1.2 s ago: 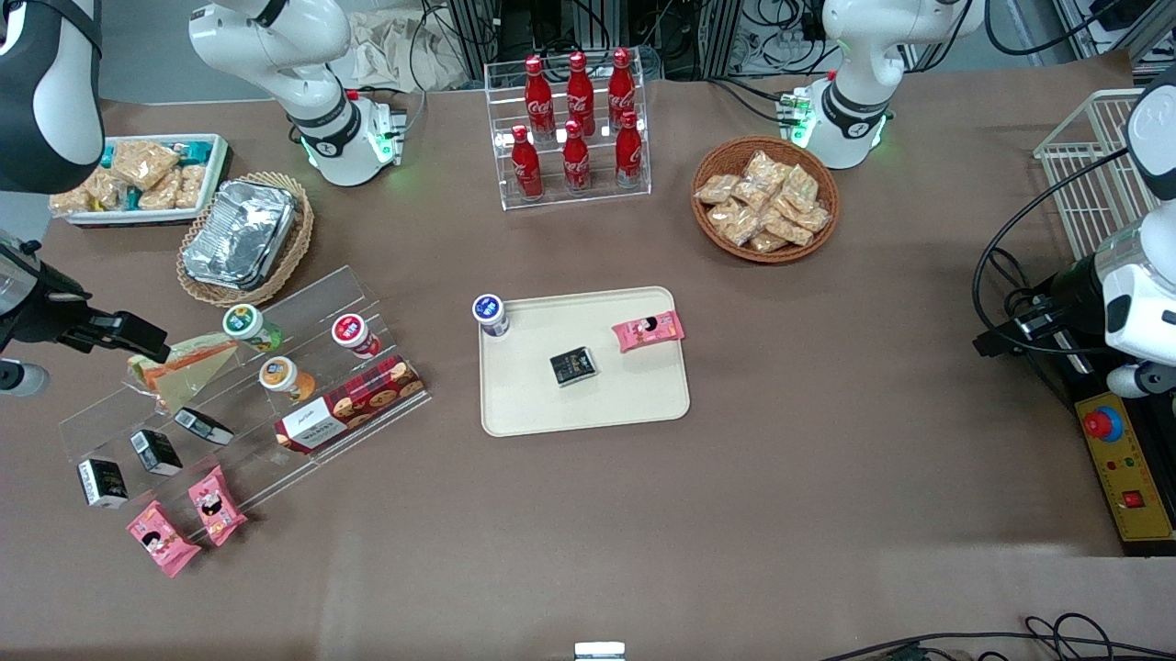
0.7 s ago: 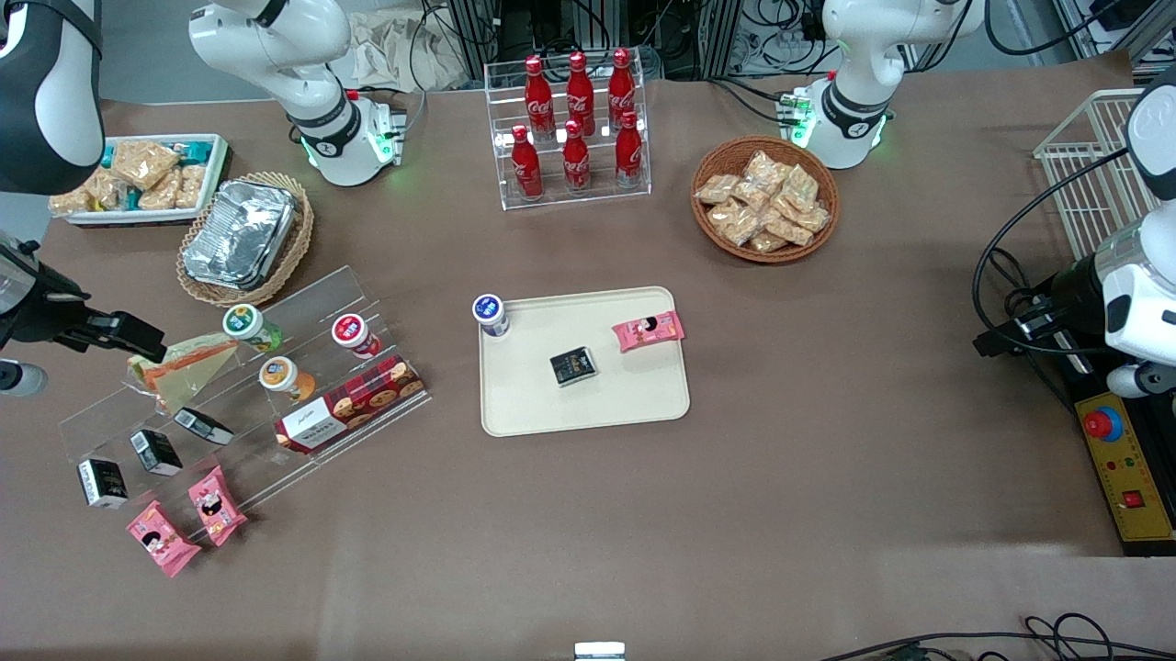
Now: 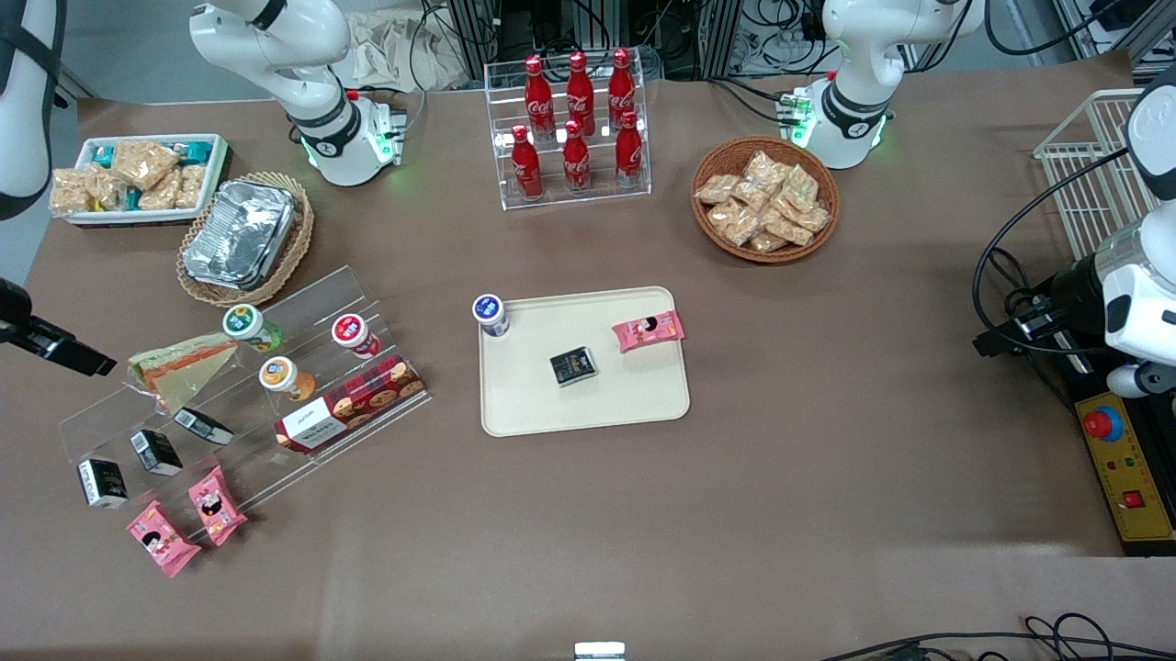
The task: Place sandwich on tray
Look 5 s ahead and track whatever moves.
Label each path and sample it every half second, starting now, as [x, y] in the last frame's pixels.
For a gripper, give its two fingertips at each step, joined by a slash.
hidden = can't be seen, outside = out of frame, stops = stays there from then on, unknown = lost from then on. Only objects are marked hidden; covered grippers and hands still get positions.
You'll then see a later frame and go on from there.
wrapped triangular sandwich: [182, 369] [182, 369] [182, 369] [182, 369] [182, 369] [181, 368] [163, 365] [190, 358] [290, 352] [391, 345] [469, 351]
gripper: [54, 336]/[108, 368] [68, 347]/[111, 387] [93, 359]/[131, 398] [118, 359]/[154, 395] [139, 362]/[176, 396] [151, 368]/[173, 386] [150, 374]/[166, 385] [86, 358]/[96, 365] [165, 352]/[174, 360] [333, 337]/[339, 349] [494, 356]/[497, 368]

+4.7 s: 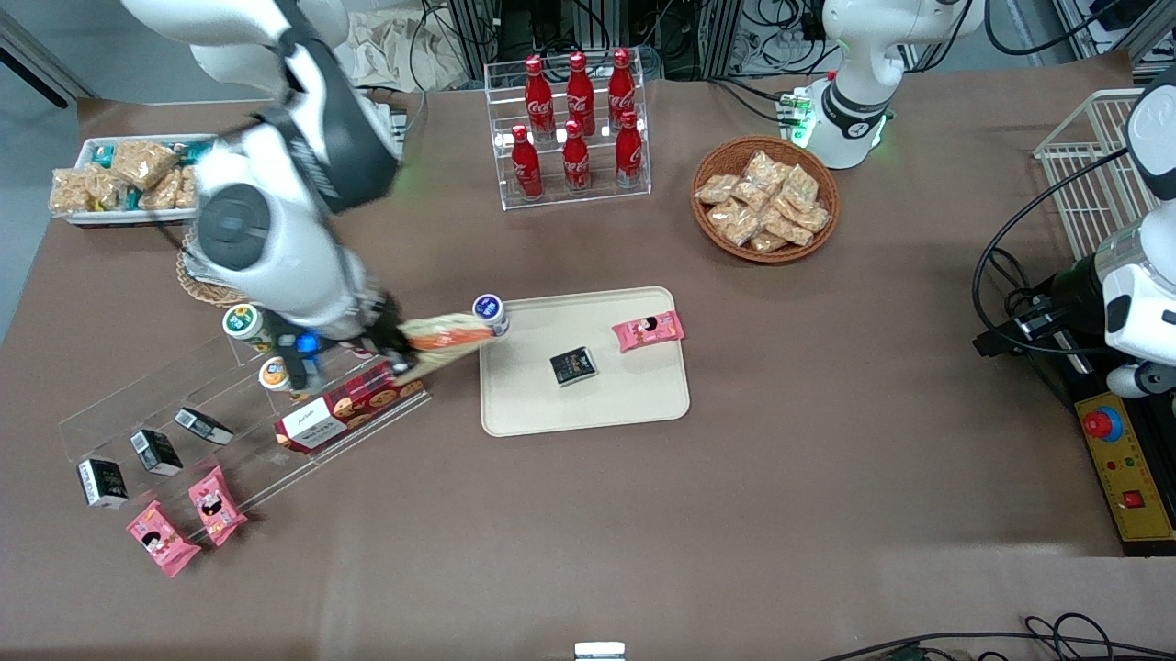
wrapped triangular sandwich: [437, 342] [497, 359] [557, 376] [576, 389] [574, 400] stops
gripper: [416, 344]/[421, 356] [533, 362]/[536, 373] [551, 375]/[553, 386] [552, 392]/[554, 403] [556, 391]/[558, 417] [556, 384]/[561, 431] [543, 366]/[559, 413] [434, 342]/[471, 383] [275, 346]/[326, 367] [139, 344]/[200, 352] [101, 329]/[167, 333]

